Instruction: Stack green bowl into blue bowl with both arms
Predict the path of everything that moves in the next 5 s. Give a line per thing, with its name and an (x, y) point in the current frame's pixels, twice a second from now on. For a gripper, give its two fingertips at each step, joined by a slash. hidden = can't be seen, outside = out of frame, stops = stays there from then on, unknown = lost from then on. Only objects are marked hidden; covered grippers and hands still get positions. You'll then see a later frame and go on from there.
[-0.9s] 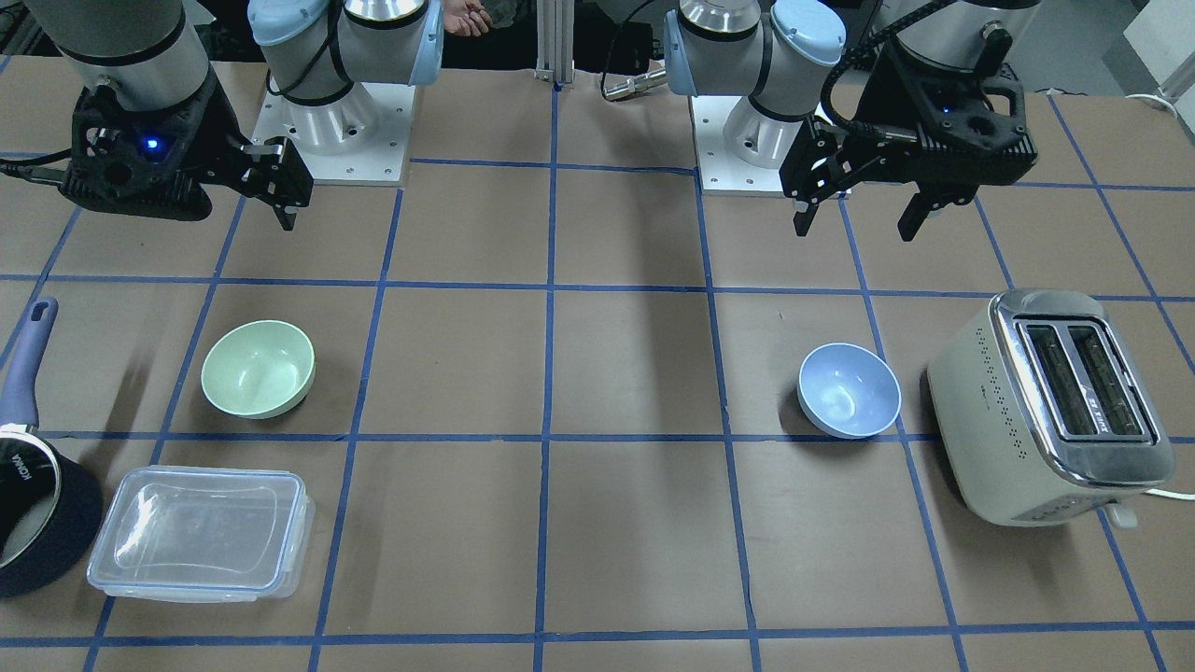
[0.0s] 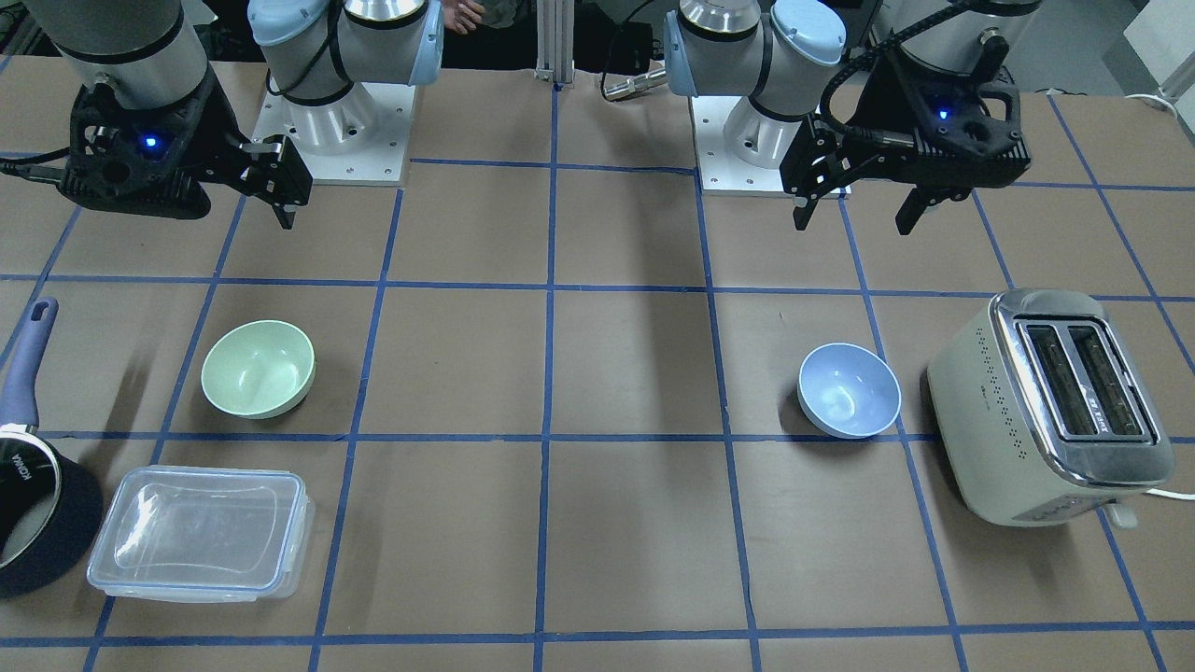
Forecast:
blue bowl: (848, 390) (848, 390) (848, 390) (848, 390) (848, 390) (818, 391) (749, 393) (685, 401) (628, 417) (571, 434) (547, 441)
green bowl: (258, 368) (258, 368) (258, 368) (258, 368) (258, 368) (258, 368) (258, 368) (253, 367) (242, 367) (231, 366) (283, 372)
robot's left gripper: (897, 229)/(804, 226) (894, 234)/(802, 230) (874, 290)/(794, 290) (841, 356)/(775, 358) (825, 378)/(770, 379) (803, 387)/(790, 386) (750, 406)/(746, 406) (578, 387)/(574, 387) (516, 416)/(512, 416) (508, 424)/(487, 423) (635, 416)/(560, 411)
robot's right gripper: (287, 222)/(190, 212) (287, 222)/(190, 212) (288, 217)/(191, 207) (295, 207)/(199, 199) (305, 207)/(211, 201) (177, 287)/(87, 274) (198, 345)/(120, 340) (238, 367)/(168, 366) (249, 376)/(210, 377) (210, 374)/(206, 374) (170, 367)/(167, 367)

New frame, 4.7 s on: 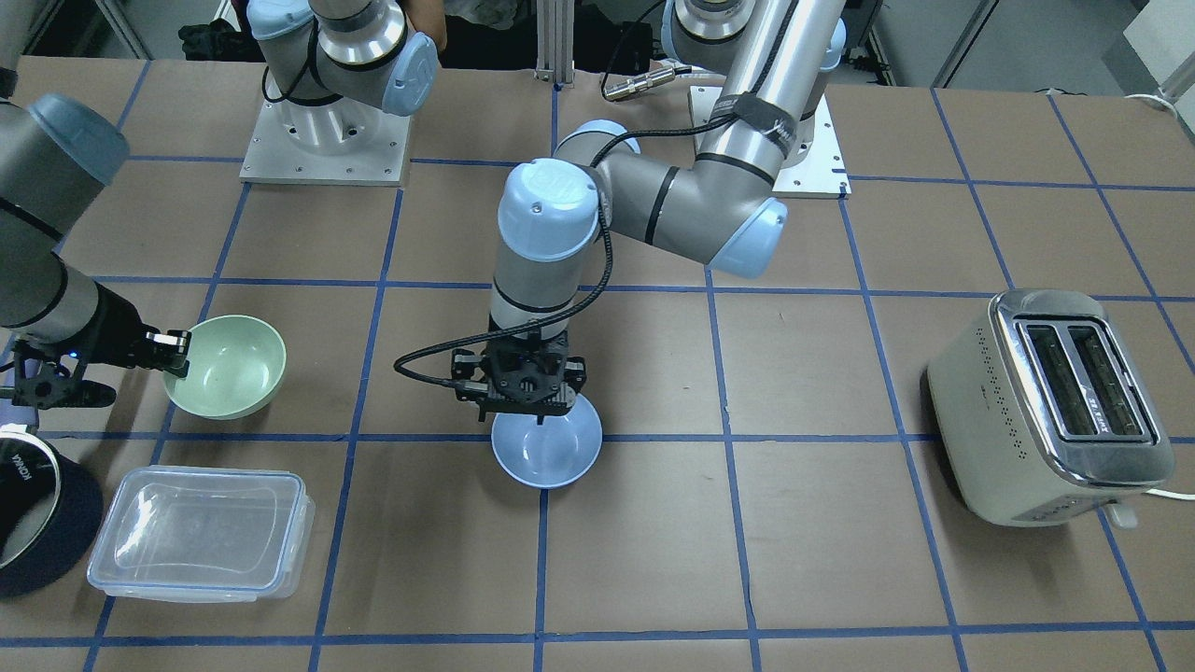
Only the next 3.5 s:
green bowl: (226, 366) (326, 377) (426, 388) (494, 400) (518, 415) (542, 429) stops
robot's left gripper: (535, 421)/(487, 419) (720, 384)/(641, 379) (881, 265)/(790, 269) (902, 248)/(806, 251) (894, 243)/(798, 239) stops
robot's right gripper: (186, 370)/(183, 370) (203, 372)/(199, 372) (354, 382)/(350, 381) (468, 396)/(465, 396) (497, 402)/(492, 402) (515, 419)/(467, 418) (407, 386)/(327, 377) (328, 281)/(240, 268)

